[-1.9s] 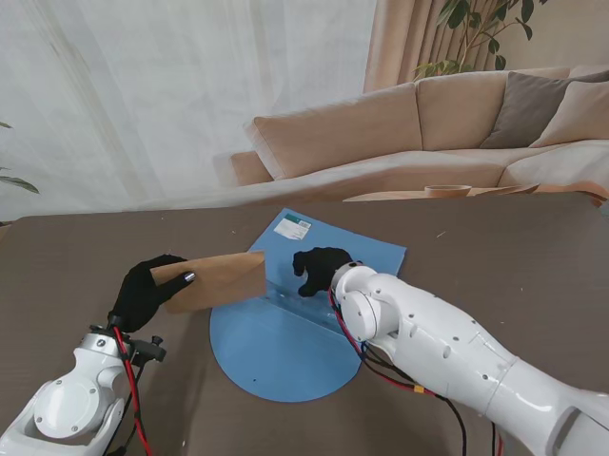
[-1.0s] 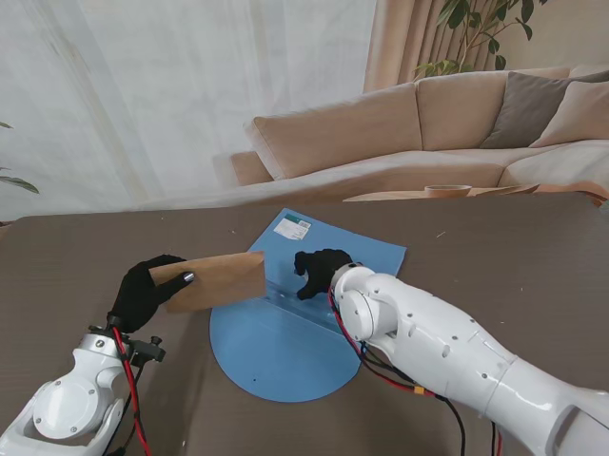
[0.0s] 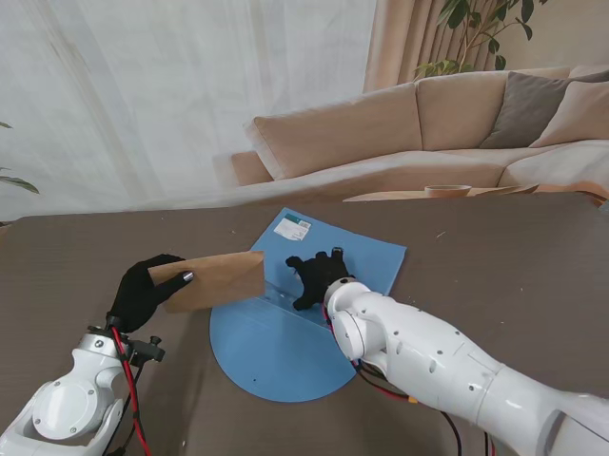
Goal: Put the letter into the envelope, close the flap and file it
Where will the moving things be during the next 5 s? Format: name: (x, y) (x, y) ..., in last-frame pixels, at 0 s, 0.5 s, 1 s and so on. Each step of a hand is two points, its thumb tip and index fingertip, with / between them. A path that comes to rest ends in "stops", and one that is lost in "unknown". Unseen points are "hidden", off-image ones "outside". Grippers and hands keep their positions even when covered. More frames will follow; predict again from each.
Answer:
brown paper envelope: (209, 280) (209, 280) (209, 280) (208, 279) (208, 279) (207, 279) (215, 284) (238, 284) (256, 283) (266, 276) (278, 272)
blue expanding file folder: (301, 305) (301, 308) (301, 311) (302, 312) (302, 311) (301, 308) (296, 310) (291, 314) stops
left black-gloved robot hand: (190, 276)/(187, 261) (190, 276)/(187, 261) (190, 275)/(186, 261) (189, 275)/(186, 261) (188, 275)/(185, 260) (187, 276)/(183, 261) (199, 284)/(199, 270) (225, 286)/(228, 276) (246, 286)/(252, 279) (258, 280)/(263, 271) (273, 278)/(279, 268)
right black-gloved robot hand: (296, 306)/(288, 263) (302, 309)/(291, 268) (306, 311)/(291, 270) (308, 310)/(292, 269) (308, 303)/(295, 265) (308, 292)/(299, 256) (306, 276)/(299, 244) (303, 268)/(295, 239) (301, 261)/(293, 234) stops

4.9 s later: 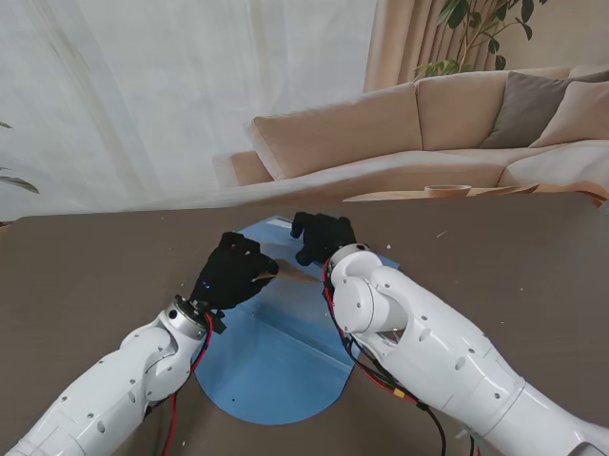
brown paper envelope: (276, 273) (289, 271) (289, 267) (293, 267) (298, 266) (300, 266) (299, 267) (300, 267) (302, 268) (303, 270) (307, 277)
left black-gloved robot hand: (271, 278)/(277, 269) (280, 276)/(286, 265) (271, 281)/(279, 270) (280, 281)/(286, 271) (290, 278)/(298, 268) (292, 278)/(299, 268) (289, 282)/(295, 270) (291, 285)/(297, 272) (287, 288)/(294, 269) (259, 292)/(267, 263) (237, 301)/(243, 270)
right black-gloved robot hand: (303, 262)/(295, 237) (304, 264)/(297, 237) (305, 264)/(299, 238) (306, 264)/(300, 239) (308, 264)/(300, 241) (308, 264)/(301, 242) (308, 263)/(301, 242) (308, 262)/(302, 242) (308, 264)/(302, 243) (307, 269)/(301, 249) (297, 286)/(293, 265)

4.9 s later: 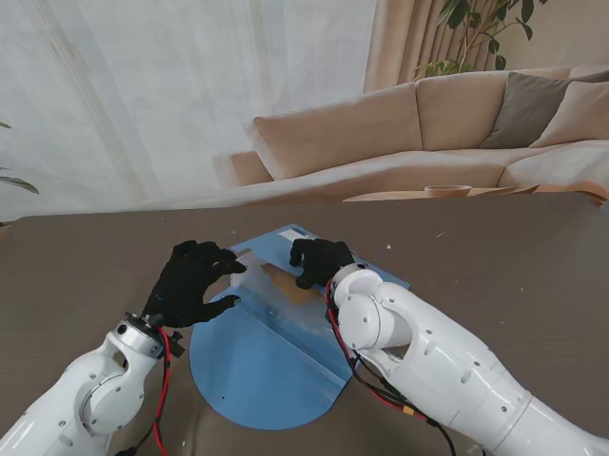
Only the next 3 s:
left black-gloved robot hand: (238, 300)/(245, 269) (231, 306)/(237, 274) (228, 318)/(234, 281) (231, 336)/(236, 291) (230, 336)/(235, 293) (225, 326)/(229, 284) (223, 324)/(226, 282)
right black-gloved robot hand: (300, 284)/(294, 264) (288, 292)/(289, 267) (282, 297)/(284, 263) (280, 311)/(281, 267) (274, 331)/(276, 282) (269, 335)/(272, 283) (267, 335)/(270, 282)

